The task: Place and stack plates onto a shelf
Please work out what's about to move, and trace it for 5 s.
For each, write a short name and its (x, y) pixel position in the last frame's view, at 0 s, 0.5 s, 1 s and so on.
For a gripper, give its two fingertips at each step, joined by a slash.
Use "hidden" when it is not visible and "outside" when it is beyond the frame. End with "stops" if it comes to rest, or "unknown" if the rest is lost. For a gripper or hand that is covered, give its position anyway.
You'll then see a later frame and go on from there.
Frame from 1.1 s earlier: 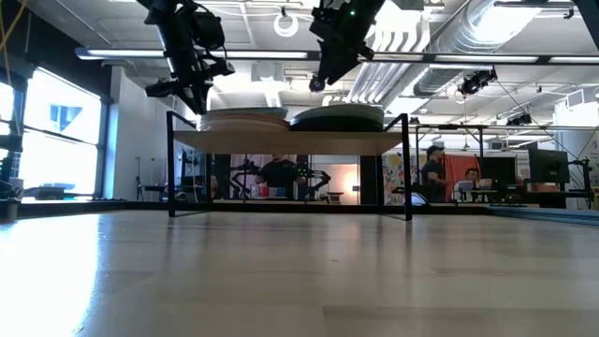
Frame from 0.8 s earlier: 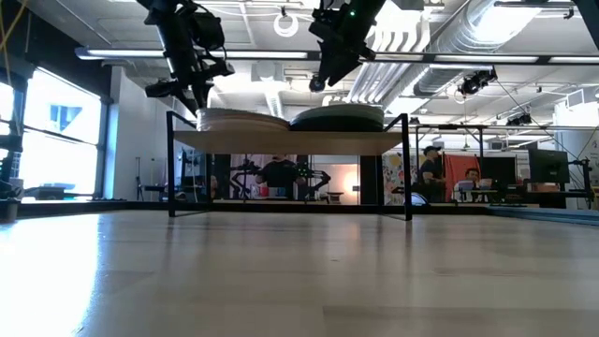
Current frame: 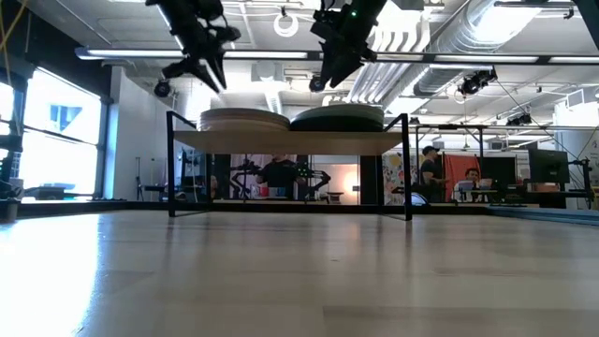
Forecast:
robot's left gripper: (219, 94)/(224, 91) (194, 47)/(198, 44) (153, 48)/(157, 43) (135, 50)/(137, 45) (144, 13)/(144, 6) (143, 25)/(141, 18) (138, 32)/(134, 25) (152, 51)/(146, 43) (137, 69)/(129, 61) (147, 93)/(142, 88) (147, 95)/(142, 90)
robot's right gripper: (322, 84)/(330, 86) (352, 126)/(359, 127) (334, 98)/(343, 103) (335, 98)/(345, 105) (301, 57)/(310, 68) (289, 33)/(298, 47) (285, 28)/(294, 43) (288, 35)/(297, 49) (290, 40)/(300, 53) (292, 40)/(301, 51) (343, 1)/(350, 12)

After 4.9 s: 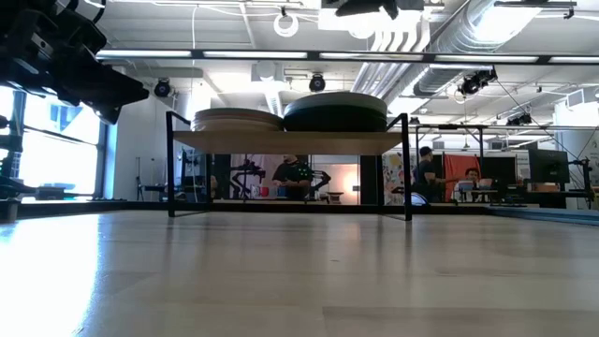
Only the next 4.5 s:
robot's right gripper: (324, 3)/(331, 15) outside/(399, 8) (455, 11)/(452, 27) (473, 42)/(465, 58) (463, 80)/(455, 96) (469, 105)/(461, 120) stops

